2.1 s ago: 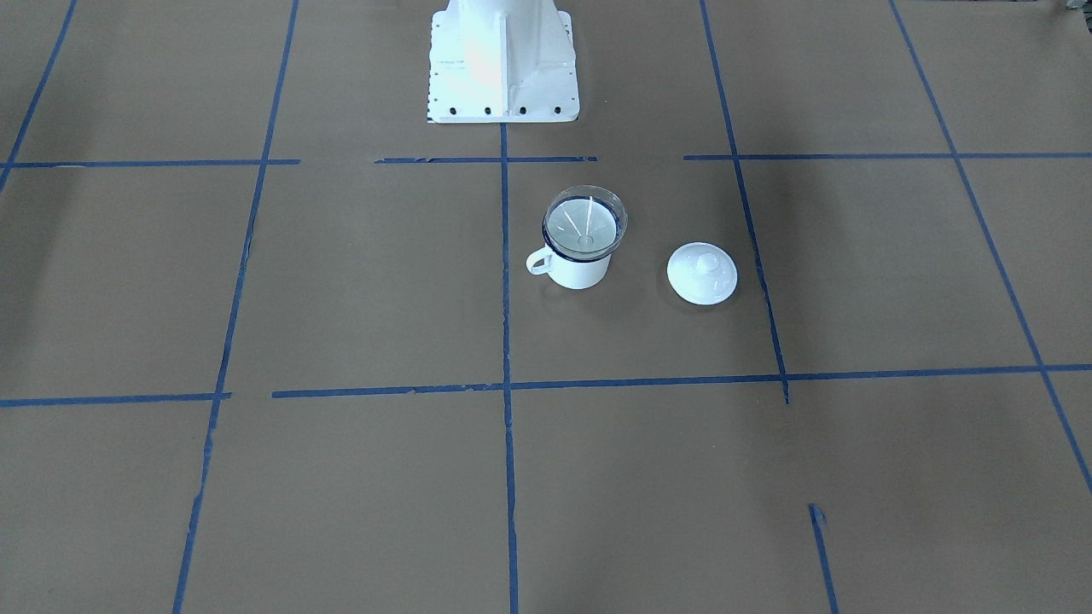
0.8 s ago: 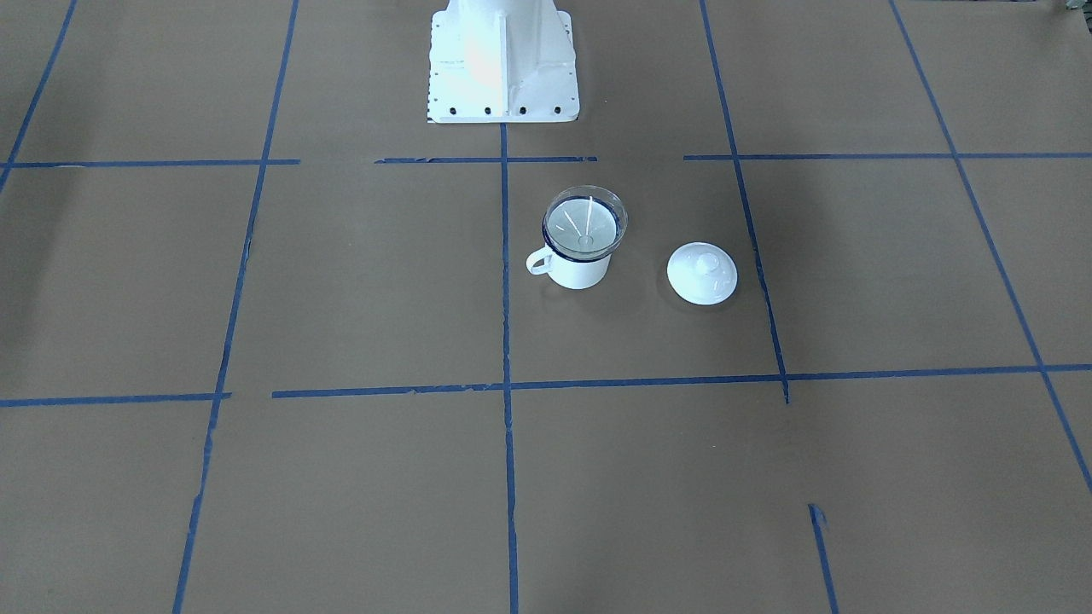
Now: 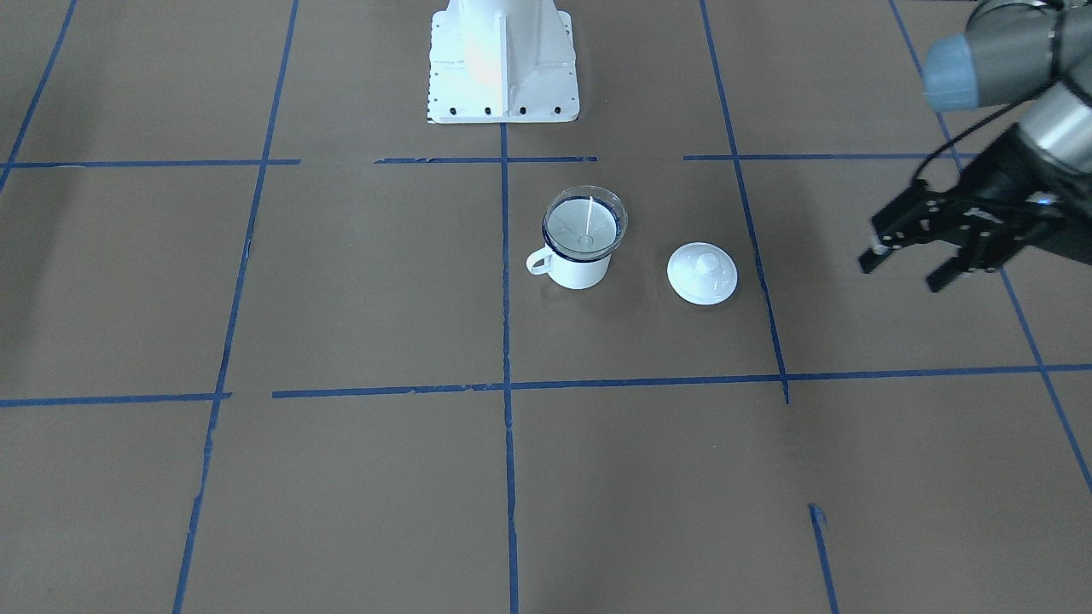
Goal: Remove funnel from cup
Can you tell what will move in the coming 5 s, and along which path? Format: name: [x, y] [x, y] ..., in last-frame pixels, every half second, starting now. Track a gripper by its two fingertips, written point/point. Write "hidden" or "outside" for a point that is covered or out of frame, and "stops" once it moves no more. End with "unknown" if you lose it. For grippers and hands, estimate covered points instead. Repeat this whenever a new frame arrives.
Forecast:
clear plastic funnel: [584, 225] [584, 225] [584, 225] [584, 225] [584, 224] [585, 224] [601, 186] [637, 282] [673, 378] [710, 474] [709, 477]
robot's left gripper: [924, 288]/[860, 271] [683, 251]/[619, 257] [591, 234]/[531, 253] [577, 238]/[525, 256] [566, 241]/[536, 252] [551, 235]/[549, 236] [559, 194]/[557, 195] [582, 207]/[580, 208] [627, 342]/[626, 342] [710, 476]/[710, 477] [729, 494]/[729, 496]

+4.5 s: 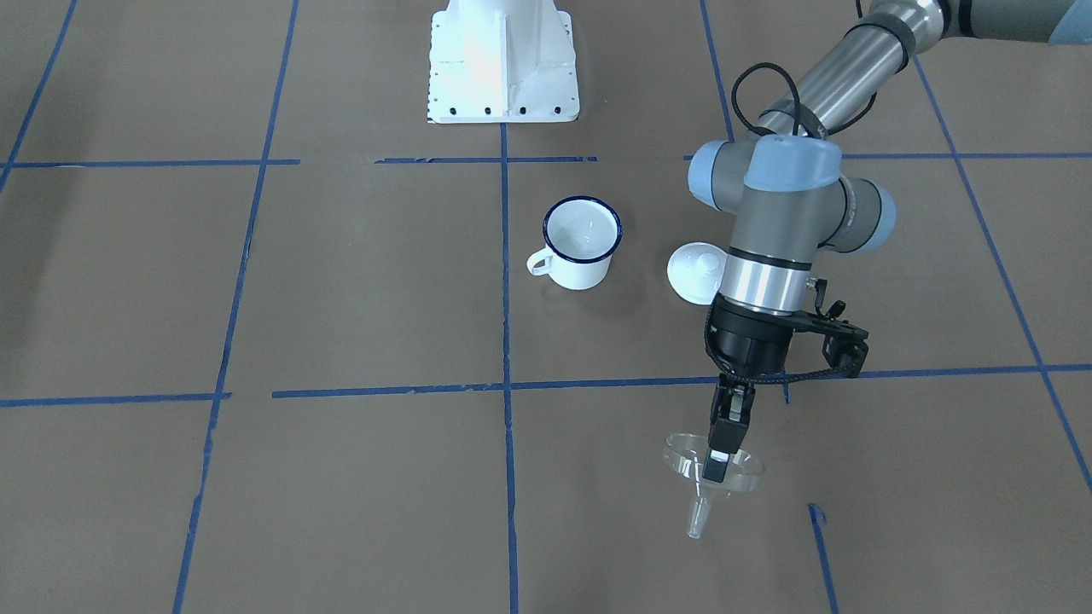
robot's left gripper: [710, 476]/[710, 477] [729, 494]/[729, 496] [729, 494]/[729, 496] [734, 461]/[720, 480] [754, 398]/[716, 418] [791, 303]/[733, 309] [740, 262]/[683, 263] [722, 252]/[667, 254] [727, 256]/[673, 259] [724, 260]/[679, 262] [733, 266]/[687, 270]

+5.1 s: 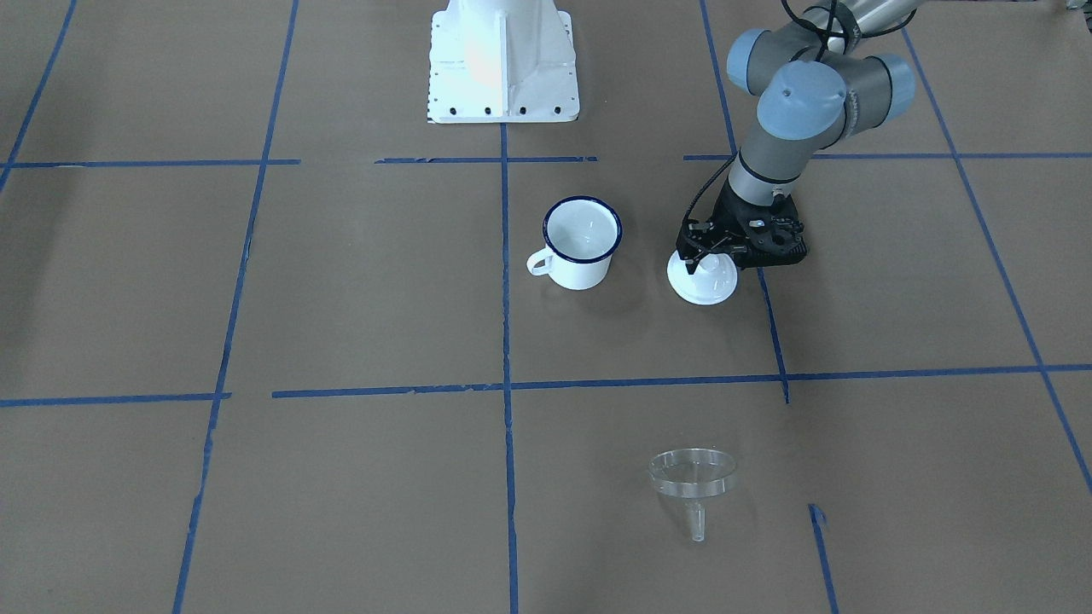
white round lid: [701, 273] [701, 273] [701, 268] [699, 258] [698, 248] [655, 226] [613, 223] [587, 223] stops
robot's left gripper: [736, 268]/[690, 272] [736, 269]/[690, 273] [732, 269]/[688, 273] [717, 269]/[696, 271] [716, 250]/[695, 252] [679, 217]/[655, 221] [620, 219]/[597, 226] [605, 215]/[582, 222] stops

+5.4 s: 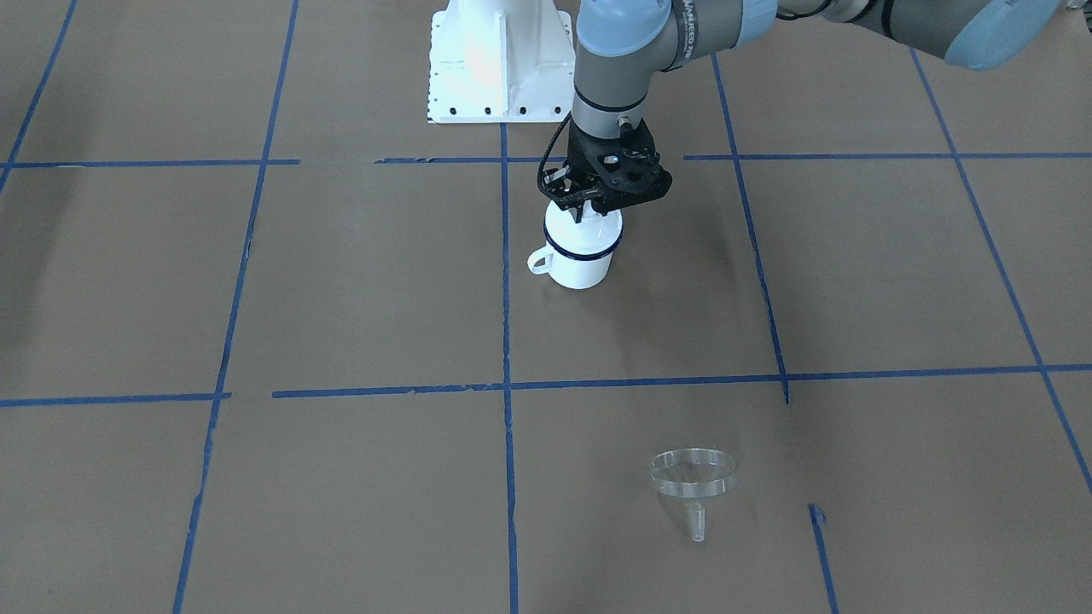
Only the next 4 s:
robot's left gripper: [599, 216]/[577, 221] [599, 217]/[577, 223] [598, 218]/[576, 224] [622, 213]/[564, 228] [722, 227]/[654, 232] [973, 235]/[904, 239] outside outside outside

